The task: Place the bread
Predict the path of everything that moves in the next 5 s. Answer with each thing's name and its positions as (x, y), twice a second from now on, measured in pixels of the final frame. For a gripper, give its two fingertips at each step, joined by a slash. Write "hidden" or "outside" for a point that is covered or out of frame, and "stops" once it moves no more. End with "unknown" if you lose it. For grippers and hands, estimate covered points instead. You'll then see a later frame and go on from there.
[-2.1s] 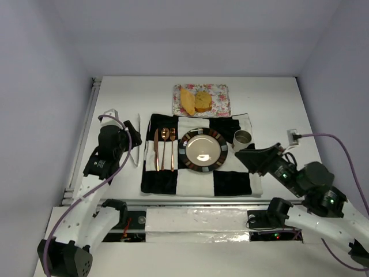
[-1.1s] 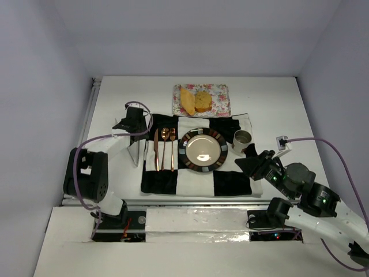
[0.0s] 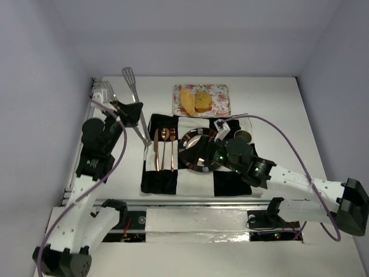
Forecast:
metal tongs: (129, 104) (156, 123) (162, 129) (167, 132) (171, 130) (185, 121) (202, 113) (202, 109) (201, 108) (204, 129) (207, 153)
long bread slice: (187, 101) (187, 101) (187, 101) (187, 101) (187, 101) (187, 101) (187, 101) (187, 101) (188, 99) (186, 117) (188, 143)
robot's left gripper: (142, 103)/(142, 102) (162, 125)/(162, 125) (168, 131)/(168, 132) (170, 133)/(169, 134) (169, 129)/(172, 135) (163, 130)/(173, 134) (148, 140)/(164, 144) (145, 141)/(162, 146) stops
robot's right gripper: (179, 153)/(190, 151) (163, 155)/(171, 152) (157, 158)/(162, 156) (157, 156)/(159, 155) (164, 152)/(166, 152) (178, 139)/(181, 140) (199, 130)/(205, 130) (199, 123)/(205, 122) (199, 124)/(202, 124) (206, 133)/(209, 133) (213, 184)/(215, 184)

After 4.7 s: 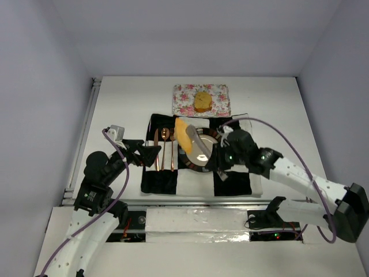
metal tongs: (204, 149) (209, 156) (216, 128) (217, 109) (218, 109) (223, 120) (232, 161) (231, 162) (234, 147) (255, 120) (269, 113)
long bread slice: (183, 136) (191, 148) (193, 152) stops
round bread slice: (203, 102) (203, 102) (203, 102) (203, 102) (203, 97) (204, 101) (212, 139) (212, 147) (212, 149) stops
robot's right gripper: (206, 165)/(208, 165) (209, 181)/(215, 181) (205, 139)/(210, 139) (213, 121)/(219, 122) (210, 124)/(212, 124) (219, 133)/(221, 133) (225, 177)/(227, 178) (224, 181)/(228, 183) (226, 167)/(229, 168) (246, 118)/(249, 119) (265, 126)/(268, 127)

